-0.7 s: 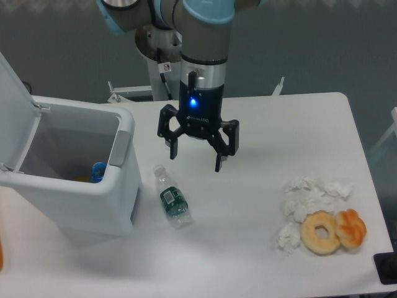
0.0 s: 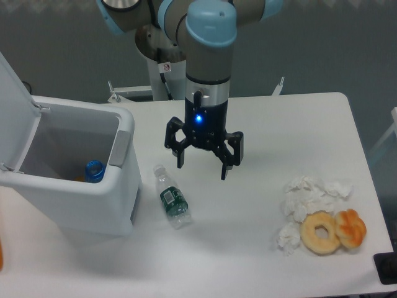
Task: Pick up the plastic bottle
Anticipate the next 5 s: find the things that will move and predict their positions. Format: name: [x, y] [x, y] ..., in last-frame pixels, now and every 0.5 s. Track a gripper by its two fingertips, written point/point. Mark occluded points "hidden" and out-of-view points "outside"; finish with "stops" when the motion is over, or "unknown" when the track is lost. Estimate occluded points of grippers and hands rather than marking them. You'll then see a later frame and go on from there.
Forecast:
gripper: [223, 176]/[183, 166] [216, 179]/[177, 172] [205, 193]/[167, 192] [204, 200]/[169, 202] [200, 209]/[166, 211] [202, 209]/[168, 212] [204, 212]/[170, 216] [200, 212]/[167, 216] [196, 214]/[163, 217] [195, 212]/[164, 215] [192, 213]/[167, 216]

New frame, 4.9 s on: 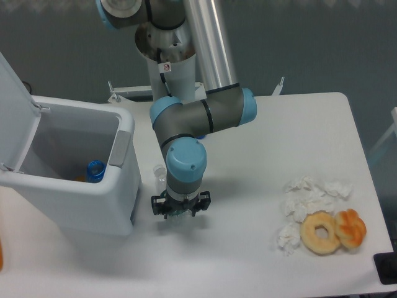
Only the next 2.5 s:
clear plastic bottle with green label: [172, 197] [182, 197] [191, 196] [210, 190] [217, 185] [224, 180]
gripper: [193, 213]/[166, 216] [191, 213]/[168, 216] [199, 215]/[175, 216] [221, 211]/[195, 207] [234, 204]/[209, 195] [229, 204]/[204, 195]

